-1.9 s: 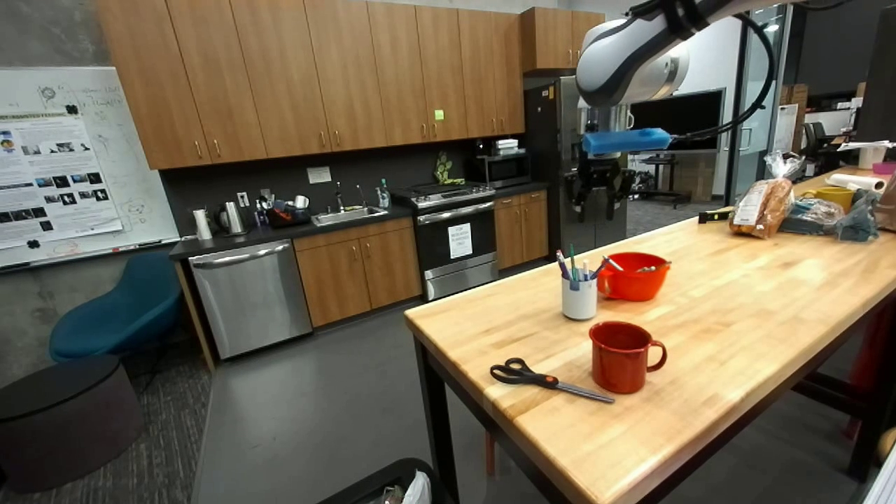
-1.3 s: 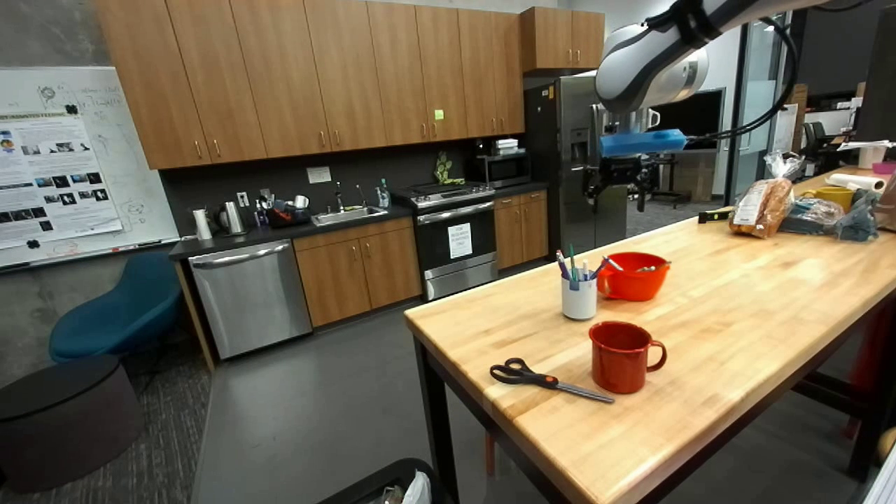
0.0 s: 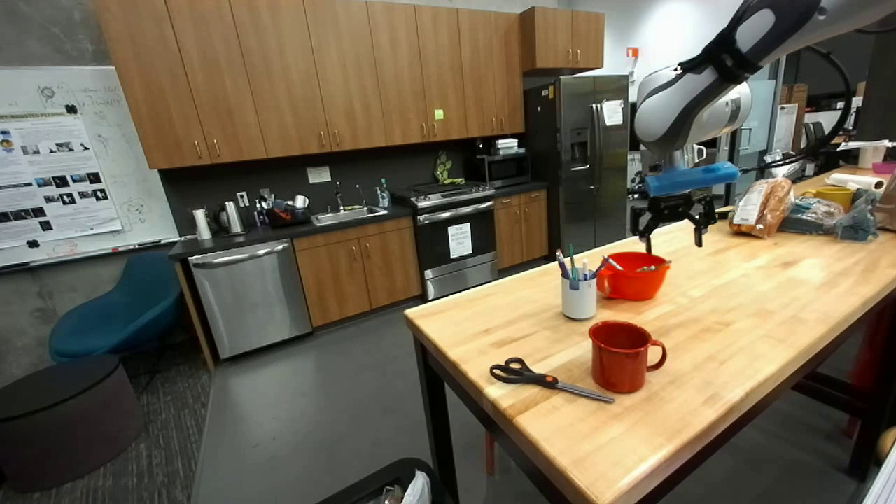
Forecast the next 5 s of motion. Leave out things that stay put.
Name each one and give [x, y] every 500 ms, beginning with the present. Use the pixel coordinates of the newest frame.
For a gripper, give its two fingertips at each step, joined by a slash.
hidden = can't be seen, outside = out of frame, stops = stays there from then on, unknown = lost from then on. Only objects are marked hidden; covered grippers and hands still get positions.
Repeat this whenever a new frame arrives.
yellow pencil: [645, 272] [645, 272] [645, 272] [642, 272] [642, 260] [643, 246] [638, 228] [617, 212] [611, 221] [611, 234] [603, 245]
gripper: [697, 248]/[651, 254] [699, 261]/[654, 267] [695, 271]/[654, 275] [672, 275]/[657, 275] [662, 274]/[658, 274] [661, 251]/[657, 251] [660, 225]/[656, 225] [636, 203]/[631, 203] [630, 198]/[625, 198] [631, 213]/[625, 214] [620, 227]/[615, 228]

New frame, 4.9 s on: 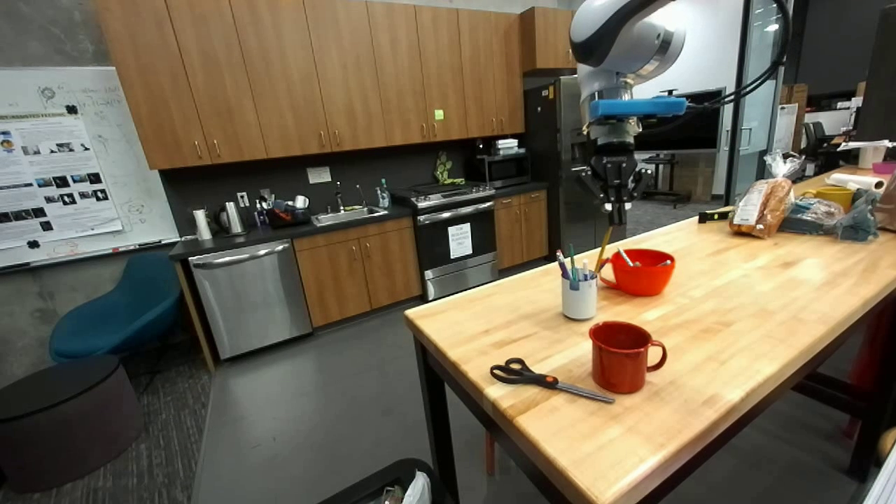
yellow pencil: [605, 245] [593, 249] [588, 263] stops
gripper: [621, 227]/[616, 227] [610, 230]/[605, 230] [603, 245]/[597, 246] [612, 240]/[585, 243] [624, 228]/[586, 236] [632, 236]/[598, 246] [635, 239]/[602, 247] [635, 244]/[601, 251] [634, 248]/[605, 254] [632, 250]/[611, 255] [629, 251]/[613, 255]

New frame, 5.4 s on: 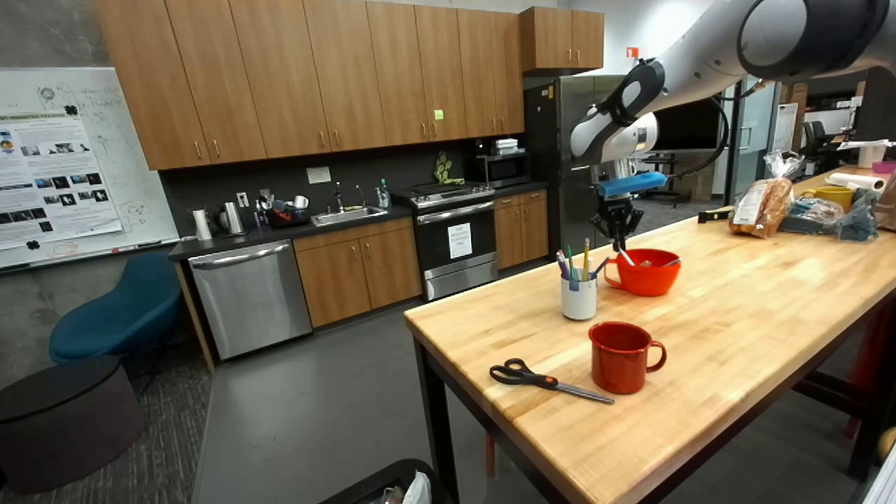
light blue pen with dark blue cap: [633, 265] [622, 255] [608, 238] [595, 223] [589, 223] [582, 233] [578, 245] [575, 243] [574, 240] [575, 252] [575, 279]
gripper: [623, 251]/[618, 252] [620, 249]/[616, 250] [604, 219]/[601, 220] [592, 197]/[589, 197] [589, 197]/[586, 196] [581, 207]/[578, 206] [575, 220]/[572, 219] [570, 217]/[567, 216] [570, 212]/[567, 212] [572, 220]/[569, 220] [583, 223]/[572, 223]

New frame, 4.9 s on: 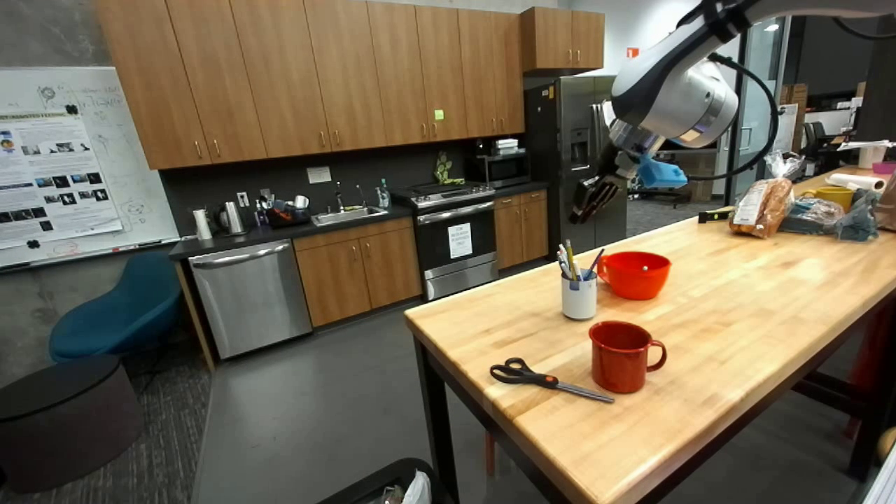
grey marker with black cap: [636, 274] [636, 274] [636, 274] [636, 274] [636, 274] [636, 274] [635, 274] [632, 270] [623, 251] [610, 235] [598, 227]
gripper: [579, 223]/[571, 224] [614, 220]/[589, 222] [654, 235]/[614, 240] [668, 244]/[622, 247] [659, 261]/[615, 262] [659, 266]/[619, 265] [645, 272]/[630, 272] [637, 265]/[629, 265] [629, 237]/[622, 237] [617, 227]/[610, 226] [604, 212]/[595, 211]

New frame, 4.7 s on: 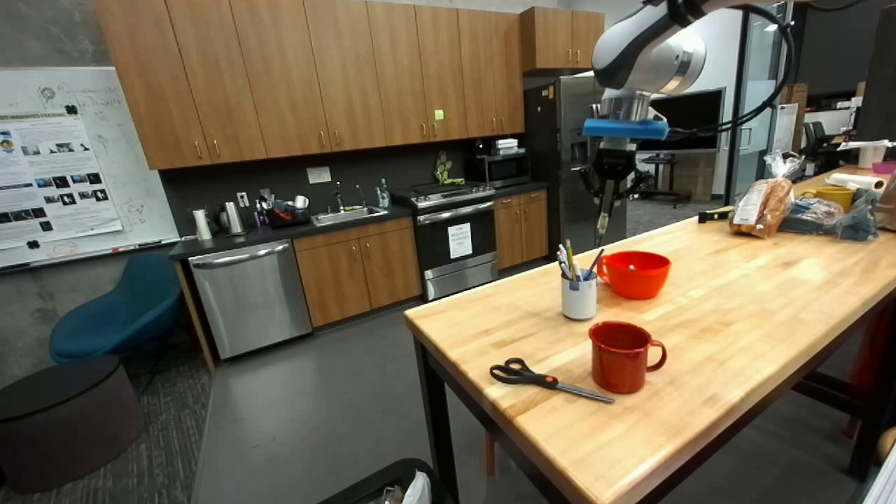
grey marker with black cap: [601, 230] [595, 224] [597, 234] [593, 257] [589, 261] [584, 237] [584, 248] [584, 261] [583, 274] stops
gripper: [609, 219]/[601, 218] [603, 210]/[595, 209] [607, 218]/[598, 218] [601, 244]/[593, 243] [598, 246]/[590, 246] [592, 219]/[583, 219] [588, 218]/[580, 217] [589, 242]/[581, 242] [597, 253]/[579, 253] [614, 229]/[575, 228] [632, 231]/[591, 228]

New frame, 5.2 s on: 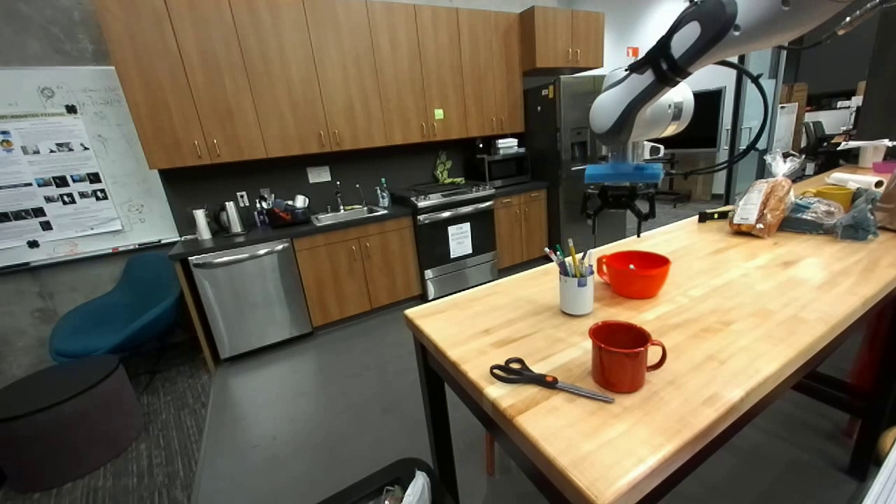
gripper: [637, 238]/[596, 236] [652, 251]/[610, 250] [661, 262]/[617, 262] [666, 262]/[622, 261] [665, 266]/[626, 265] [650, 268]/[636, 267] [643, 266]/[640, 266] [634, 245]/[634, 245] [637, 241]/[620, 240] [647, 253]/[610, 252] [655, 261]/[615, 262]

